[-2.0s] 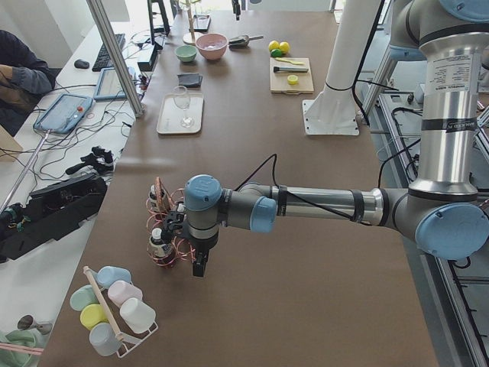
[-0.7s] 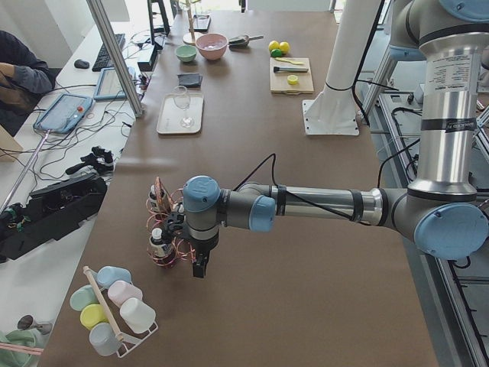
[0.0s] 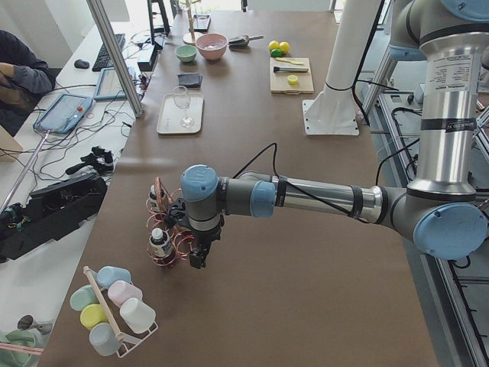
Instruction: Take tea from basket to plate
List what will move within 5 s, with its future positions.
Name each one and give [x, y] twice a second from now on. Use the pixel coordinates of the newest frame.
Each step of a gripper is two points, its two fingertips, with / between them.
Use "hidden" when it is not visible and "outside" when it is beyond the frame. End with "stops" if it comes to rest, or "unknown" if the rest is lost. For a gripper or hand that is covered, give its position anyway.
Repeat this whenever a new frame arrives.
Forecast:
copper wire basket: [173, 227] [173, 227] [173, 227] [173, 227] [173, 227] [173, 227] [173, 227] [173, 227] [174, 225] [175, 221] [177, 216]
tea bottle with white cap: [162, 247] [162, 247] [162, 247] [162, 247] [162, 247] [162, 247] [162, 247] [162, 247] [163, 245] [164, 240] [165, 236]
tea bottle with white cap: [183, 220] hidden [183, 220] [183, 220] [183, 220] [183, 220] [183, 220] [183, 220] [184, 218] [186, 214] [188, 210]
robot's left gripper: [202, 265]/[217, 240] [187, 254]/[210, 234] [165, 225]/[194, 212] [153, 201]/[183, 192] [142, 197]/[171, 189] [142, 193]/[170, 187] [147, 197]/[174, 192] [149, 196]/[172, 191] [158, 196]/[165, 195] [157, 195]/[164, 194] [157, 186]/[164, 185]

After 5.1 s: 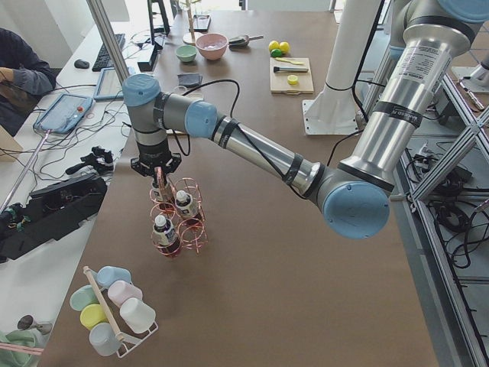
copper wire basket: [177, 215] [190, 189] [202, 164] [217, 140] [231, 116] [239, 104] stops
tea bottle with white cap: [161, 194] [174, 169] [188, 144] [203, 122] [217, 100] [226, 87] [231, 86] [237, 86] stops
tea bottle with white cap: [166, 235] [177, 207] [188, 180] [204, 154] [222, 130] [231, 115] stops
tea bottle with white cap: [188, 209] [200, 184] [211, 160] [226, 136] [240, 112] [248, 99] [250, 100] stops
robot's left gripper: [158, 182]/[165, 181] [167, 157]/[174, 157] [185, 130]/[192, 130] [205, 104]/[211, 104] [221, 77]/[227, 76] [234, 68]/[239, 68] [239, 69]/[244, 69] [248, 74]/[252, 73] [248, 73]/[253, 73] [245, 71]/[250, 71] [244, 70]/[248, 70]
robot's right gripper: [239, 3]/outside outside outside outside outside outside [224, 11]/[211, 9] [227, 23]/[213, 22] [229, 41]/[214, 39] [241, 44]/[224, 42] [248, 48]/[231, 47]

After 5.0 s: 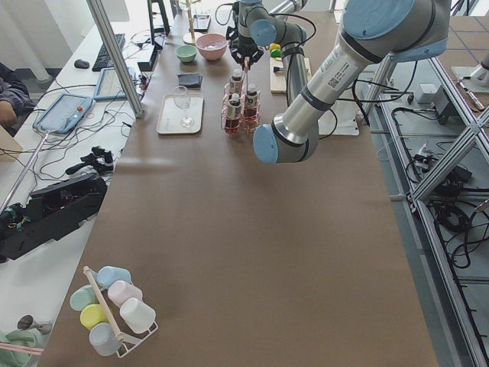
tea bottle with white cap: [236, 86] [235, 86] [235, 86] [235, 86] [235, 86] [235, 86] [236, 86] [234, 85] [232, 81] [227, 72] [219, 62]
robot's right gripper: [248, 48]/[231, 47] [249, 57]/[231, 55] [245, 63]/[227, 59] [246, 71]/[228, 67] [246, 73]/[228, 70] [245, 77]/[230, 74] [240, 77]/[233, 76] [238, 76]/[232, 74] [235, 67]/[228, 66] [237, 57]/[230, 56] [227, 43]/[220, 41]

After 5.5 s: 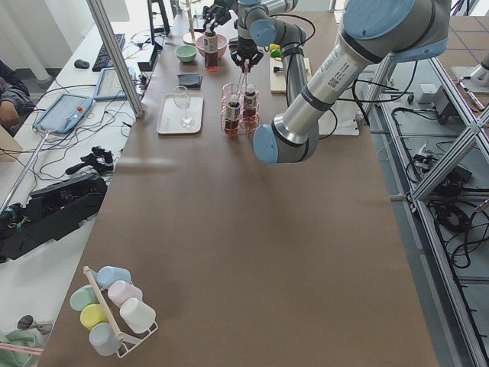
copper wire basket: [241, 107] [241, 106] [241, 105] [233, 112] [222, 120] [213, 148] [208, 173] [203, 198] [194, 215] [183, 227] [184, 230]
tea bottle with white cap: [211, 50] [200, 62] [190, 74] [185, 79] [182, 83] [178, 83] hidden hidden hidden [180, 88] [180, 88]
tea bottle with white cap: [232, 115] [233, 114] [234, 114] [224, 123] [213, 133] [204, 162] [198, 189] [193, 216] [180, 233] [166, 246] [166, 248]
tea bottle with white cap: [249, 104] [250, 103] [251, 101] [243, 108] [232, 117] [224, 144] [219, 168] [214, 192] [205, 210] [196, 224] [196, 227]
robot's left gripper: [244, 73]/[249, 73] [242, 72]/[247, 72] [234, 68]/[239, 68] [226, 69]/[231, 69] [212, 82]/[218, 82] [206, 108]/[212, 108] [197, 132]/[204, 131] [186, 160]/[193, 159] [178, 183]/[186, 182] [166, 200]/[174, 200] [169, 204]/[176, 205]
robot's right gripper: [201, 31]/[196, 29] [184, 46]/[181, 44] [180, 59]/[176, 57] [178, 66]/[175, 63] [173, 68]/[171, 65] [170, 67]/[167, 64] [171, 73]/[169, 70] [172, 75]/[170, 72] [173, 76]/[170, 71] [174, 74]/[168, 65] [176, 65]/[169, 55]

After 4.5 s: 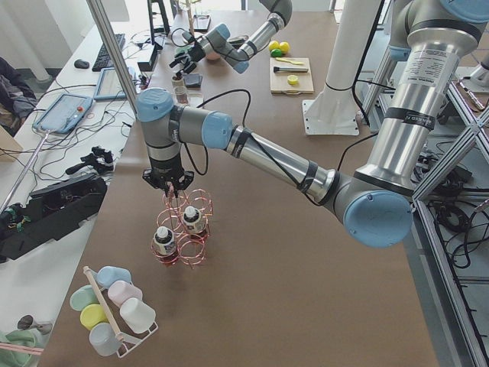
robot's left gripper: [167, 198]/[175, 199] [168, 204]/[175, 205] [166, 207]/[185, 208] [160, 208]/[189, 209] [159, 232]/[192, 227] [179, 271]/[205, 248] [195, 286]/[206, 254] [203, 291]/[203, 260] [202, 279]/[202, 251] [208, 269]/[207, 241] [207, 270]/[208, 241]
robot's right gripper: [175, 75]/[169, 66] [175, 66]/[168, 56] [184, 51]/[177, 41] [203, 36]/[195, 25] [225, 25]/[220, 16] [237, 17]/[236, 8] [242, 7]/[242, 2] stops

